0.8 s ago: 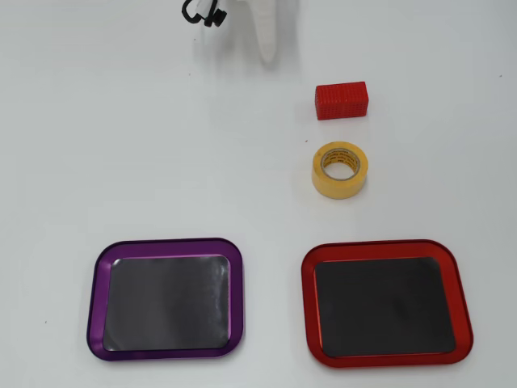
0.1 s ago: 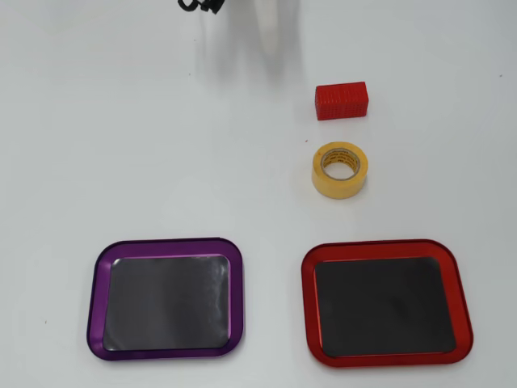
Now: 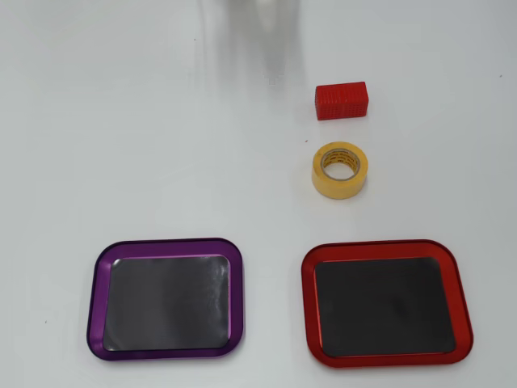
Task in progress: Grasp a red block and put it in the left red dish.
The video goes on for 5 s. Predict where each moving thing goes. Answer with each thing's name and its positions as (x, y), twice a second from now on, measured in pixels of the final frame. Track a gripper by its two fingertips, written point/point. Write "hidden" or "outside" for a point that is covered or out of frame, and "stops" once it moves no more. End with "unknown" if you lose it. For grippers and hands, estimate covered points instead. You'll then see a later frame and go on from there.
red block: (342, 100) (342, 100) (342, 100) (342, 100) (342, 100) (334, 85) (364, 71) (437, 60) (431, 192) (416, 256) (417, 275)
white robot gripper: (269, 29)/(266, 27) (309, 62)/(298, 47) (358, 104)/(331, 57) (342, 120)/(322, 76) (364, 118)/(335, 77) (349, 101)/(336, 75) (385, 83)/(365, 61) (470, 64)/(422, 58) (464, 201)/(421, 188) (448, 269)/(412, 249) (444, 236)/(400, 213)

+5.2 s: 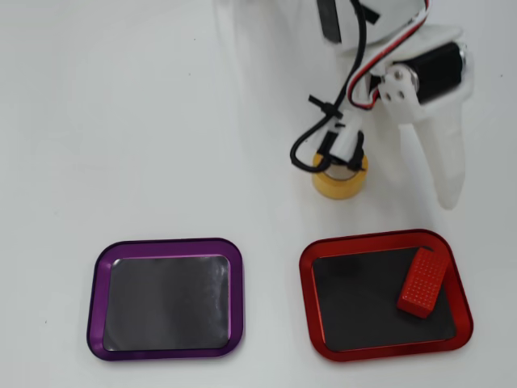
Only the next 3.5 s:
white robot gripper: (448, 209)/(396, 186) outside outside (299, 68)/(281, 68) (281, 74)/(279, 71) (278, 62)/(275, 60) stops

